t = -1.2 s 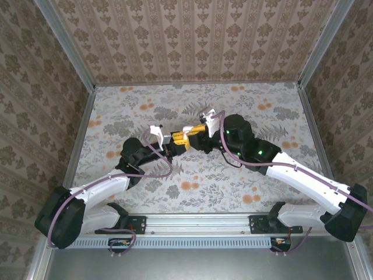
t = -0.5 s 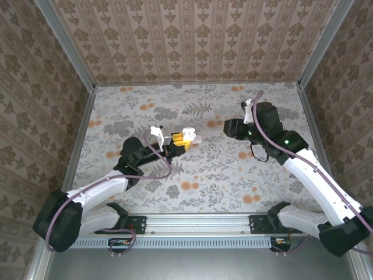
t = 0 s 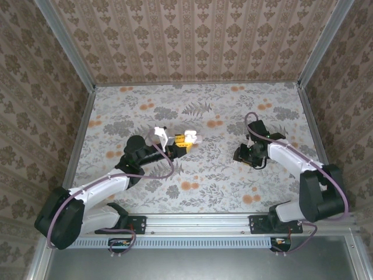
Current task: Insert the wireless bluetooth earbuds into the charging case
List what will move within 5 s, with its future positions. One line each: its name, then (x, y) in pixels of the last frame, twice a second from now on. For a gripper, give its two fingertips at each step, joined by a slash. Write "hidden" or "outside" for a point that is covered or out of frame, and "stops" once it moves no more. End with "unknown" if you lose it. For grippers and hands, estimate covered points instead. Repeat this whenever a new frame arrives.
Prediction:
white earbud: (235, 163) (235, 163) (235, 163) (235, 163) hidden (203, 128) (199, 130) (197, 131) stops
robot's right gripper: (236, 160)/(244, 163) (234, 158)/(240, 161) (234, 160)/(238, 162) (233, 157)/(235, 157) (222, 134)/(222, 133) (209, 125)/(209, 125) (199, 127)/(199, 127) (198, 129)/(198, 128) (199, 129)/(199, 129) (197, 134)/(201, 131) (212, 126)/(222, 122)

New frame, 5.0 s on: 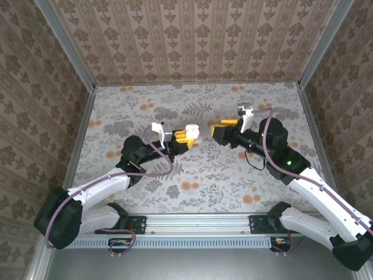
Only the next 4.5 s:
white charging case: (192, 131) (194, 134) (195, 138) (181, 137) (166, 136) (157, 136) hidden (154, 136) stops
robot's left gripper: (192, 136)/(193, 139) (195, 142)/(196, 145) (195, 140)/(195, 143) (191, 136)/(192, 139) (169, 137)/(170, 137) (159, 135)/(161, 135) (148, 139)/(157, 138) (124, 118)/(144, 120) (116, 135)/(136, 137) (113, 132)/(133, 133)
robot's right gripper: (212, 126)/(222, 122) (203, 120)/(205, 122) (193, 129)/(194, 130) (198, 134)/(202, 134) (217, 131)/(230, 130) (238, 132)/(259, 136) (260, 127)/(282, 133) (265, 127)/(287, 132) (256, 129)/(276, 132) (252, 129)/(272, 130)

